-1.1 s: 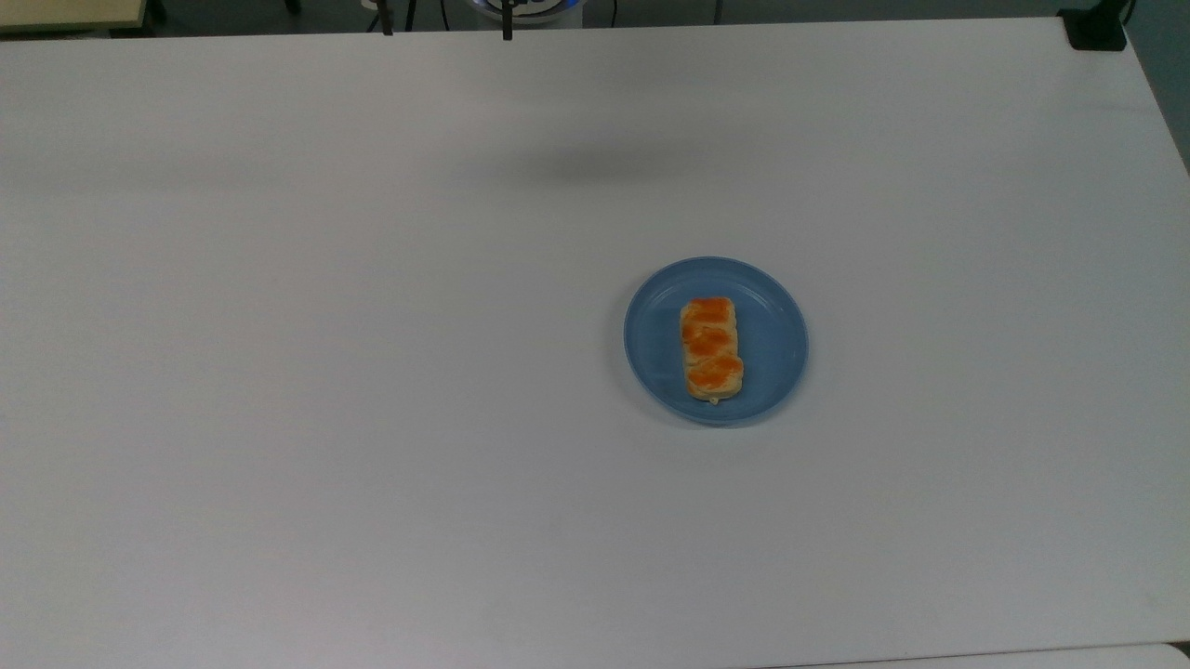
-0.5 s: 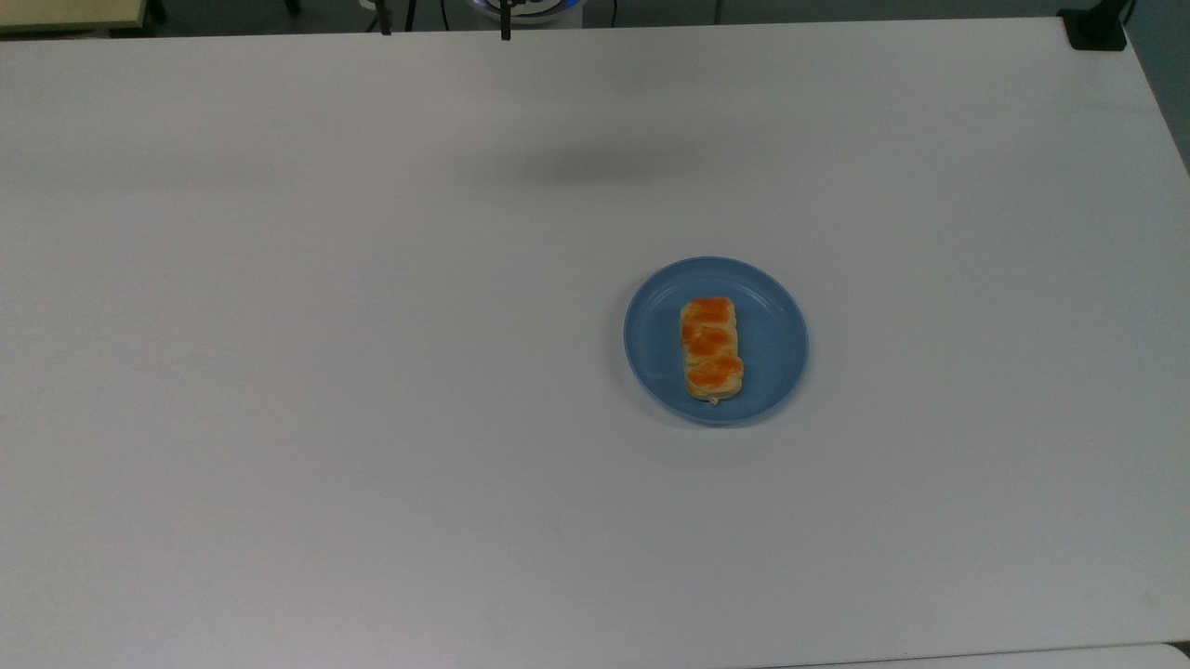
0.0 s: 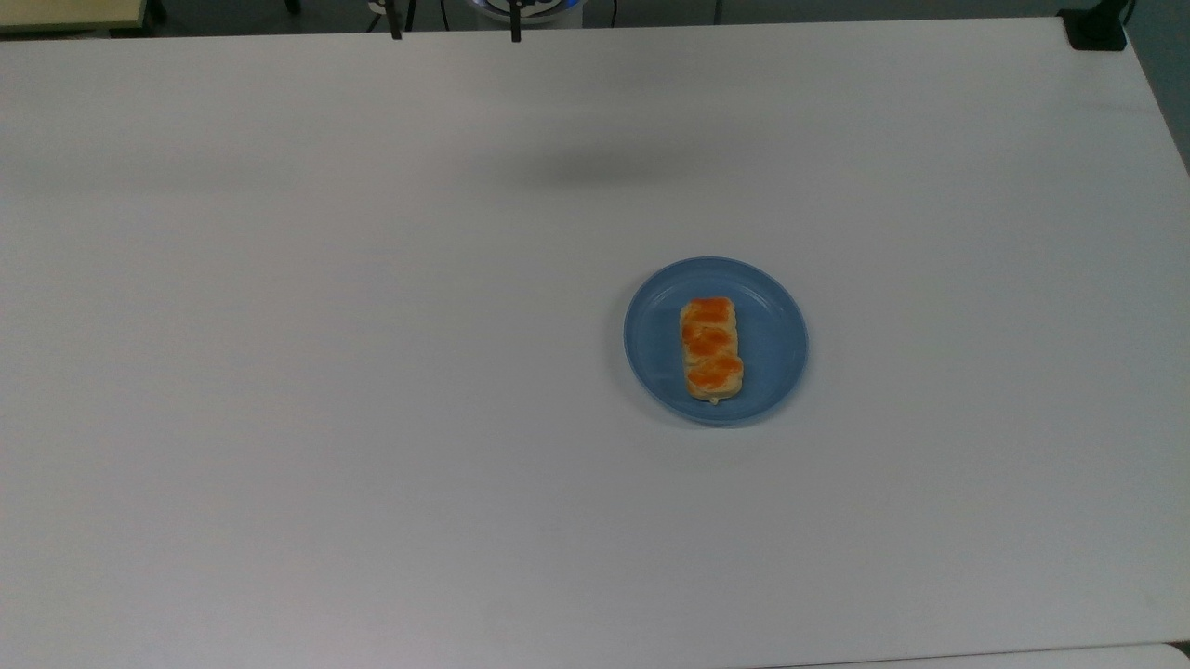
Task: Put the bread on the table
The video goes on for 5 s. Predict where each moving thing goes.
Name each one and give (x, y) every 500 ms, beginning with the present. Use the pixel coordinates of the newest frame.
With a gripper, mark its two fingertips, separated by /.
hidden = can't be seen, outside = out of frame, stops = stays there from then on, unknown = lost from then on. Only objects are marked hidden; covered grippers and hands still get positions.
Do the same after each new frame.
golden bread loaf: (710, 349) (710, 349) (710, 349) (710, 349) (710, 349) (707, 349) (706, 355) (548, 362) (432, 362) stops
black two-finger gripper: (396, 37)/(515, 41) (504, 137)/(616, 139) (614, 249)/(714, 252) (651, 312)/(740, 320) (661, 337)/(741, 345) (677, 355)/(733, 357) (683, 348)/(726, 353) (526, 359)/(571, 364) (408, 359)/(452, 364) (377, 366)/(464, 371) (384, 274)/(487, 282)

